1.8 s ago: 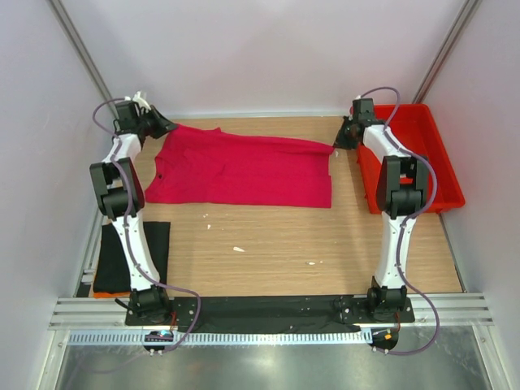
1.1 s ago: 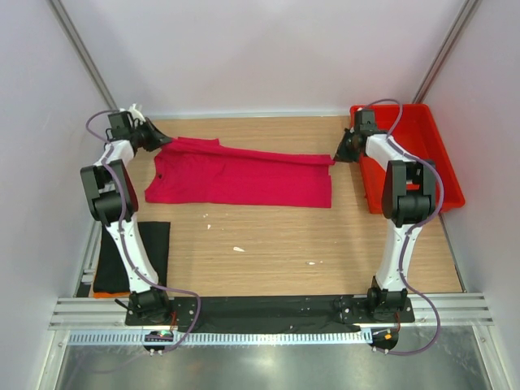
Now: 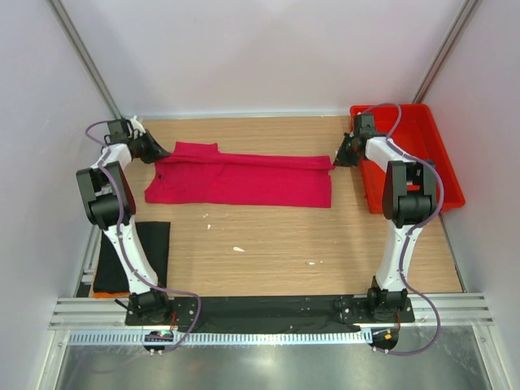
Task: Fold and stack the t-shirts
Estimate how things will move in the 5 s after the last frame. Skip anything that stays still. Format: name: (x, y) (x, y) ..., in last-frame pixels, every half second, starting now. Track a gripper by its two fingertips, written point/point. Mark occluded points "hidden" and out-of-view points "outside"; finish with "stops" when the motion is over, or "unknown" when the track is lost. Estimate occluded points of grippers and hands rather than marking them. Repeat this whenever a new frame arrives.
robot's left gripper: (169, 155)/(169, 155) (168, 159)/(168, 159) (159, 165)/(163, 162) (203, 130)/(209, 128) (243, 153)/(248, 152) (243, 155)/(248, 154) (244, 156)/(248, 155) (226, 142)/(237, 142) (215, 147)/(223, 148) (217, 147)/(217, 147) (211, 143)/(211, 143)
robot's right gripper: (336, 164)/(336, 164) (336, 164)/(336, 164) (332, 159)/(344, 163) (278, 142)/(281, 143) (276, 161)/(279, 163) (276, 164)/(279, 166) (278, 170)/(281, 172) (278, 151)/(288, 155) (283, 158)/(295, 162) (292, 159)/(303, 164) (292, 157)/(304, 162)

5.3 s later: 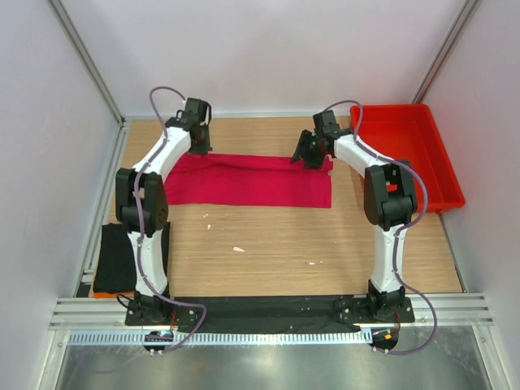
robot's left gripper: (203, 153)/(203, 153) (204, 193)/(211, 190) (189, 163)/(199, 159) (191, 154)/(202, 150) (190, 154)/(202, 151) (193, 154)/(196, 153) (191, 162)/(198, 161) (185, 164)/(185, 164) (178, 178)/(186, 175) (170, 172)/(179, 169) (173, 171)/(182, 167)
robot's right gripper: (291, 162)/(303, 167) (292, 169)/(304, 175) (300, 161)/(314, 166) (311, 171)/(320, 175) (293, 156)/(310, 161) (260, 162)/(277, 166) (263, 162)/(279, 167) (261, 165)/(277, 169) (247, 170)/(264, 174) (281, 160)/(298, 165) (301, 158)/(319, 162)

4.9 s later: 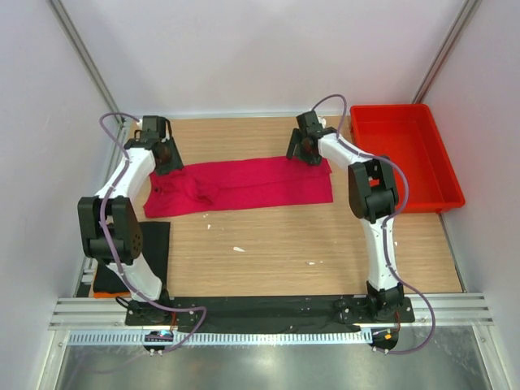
crimson t-shirt: (239, 186) (257, 181) stops
robot's left gripper: (170, 172)/(180, 168) (182, 167)/(191, 163) (173, 170)/(196, 158) (160, 160)/(181, 145) (157, 162)/(175, 144) (157, 161)/(174, 142) (150, 164)/(166, 144) (151, 166)/(167, 146) (165, 180)/(183, 163) (162, 181)/(173, 170) (183, 202)/(189, 198)
robot's right gripper: (292, 159)/(309, 164) (306, 155)/(326, 156) (219, 152)/(232, 153) (215, 169)/(223, 170) (210, 170)/(216, 171) (211, 172)/(211, 172) (198, 193)/(198, 193) (191, 202)/(194, 203) (201, 187)/(216, 187) (251, 172)/(265, 175) (231, 192)/(239, 195)

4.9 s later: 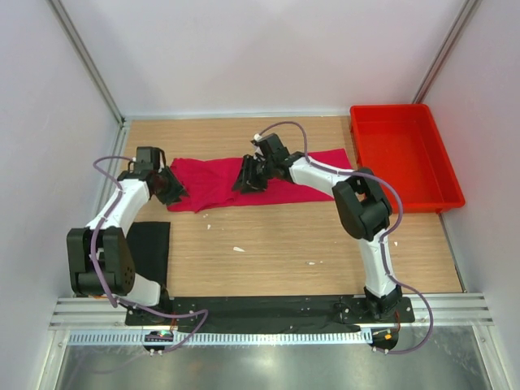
robot's left gripper: (183, 199)/(187, 195) (189, 213)/(196, 207) (192, 215)/(198, 209) (197, 211)/(197, 211) (196, 209)/(196, 209) (196, 208)/(196, 208) (197, 210)/(197, 210) (199, 212)/(199, 212) (201, 198)/(201, 198) (203, 178)/(203, 178) (197, 164)/(205, 157)
robot's right gripper: (233, 190)/(241, 193) (230, 197)/(237, 200) (230, 197)/(237, 200) (230, 199)/(238, 202) (230, 200)/(237, 203) (231, 200)/(233, 200) (238, 201)/(238, 201) (240, 201)/(240, 201) (236, 189)/(236, 189) (240, 180)/(240, 180) (242, 167)/(247, 173)

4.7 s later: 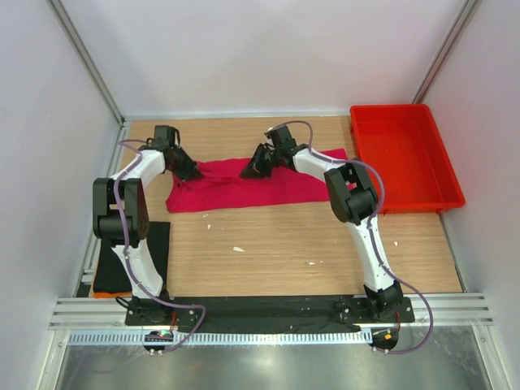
robot's left gripper: (201, 176)/(202, 175) (192, 167)/(201, 160) (195, 177)/(203, 172) (196, 175)/(202, 171) (200, 177)/(206, 174) (201, 173)/(204, 171) (203, 173)/(203, 173) (200, 176)/(200, 176) (201, 202)/(201, 202) (200, 208)/(200, 208) (204, 182)/(204, 182)
robot's right gripper: (241, 176)/(242, 177) (245, 171)/(253, 178) (238, 169)/(245, 171) (238, 170)/(245, 172) (238, 168)/(243, 170) (238, 169)/(241, 171) (241, 172)/(241, 172) (241, 177)/(241, 177) (243, 191)/(243, 191) stops

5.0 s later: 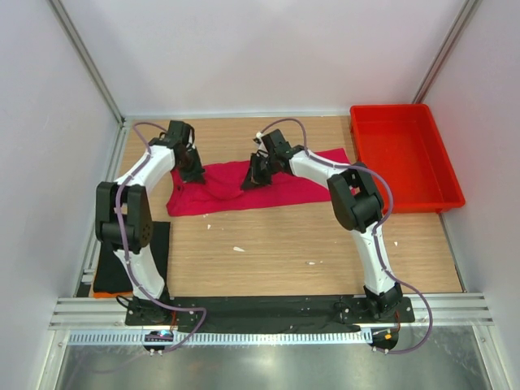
robot's left gripper: (204, 182)/(204, 182) (203, 184)/(203, 184) (202, 169)/(209, 166) (197, 184)/(206, 181) (200, 196)/(209, 190) (207, 180)/(211, 177) (228, 189)/(228, 189) (220, 181)/(221, 181) (213, 186)/(213, 186) (204, 176)/(216, 168) (197, 196)/(209, 184)
robot's right gripper: (243, 188)/(243, 188) (245, 182)/(246, 182) (245, 182)/(247, 183) (247, 180)/(260, 183) (268, 180)/(287, 177) (283, 181)/(303, 177) (269, 179)/(287, 179) (233, 178)/(234, 179) (241, 190)/(242, 190) (251, 173)/(272, 175) (288, 173)/(312, 168)

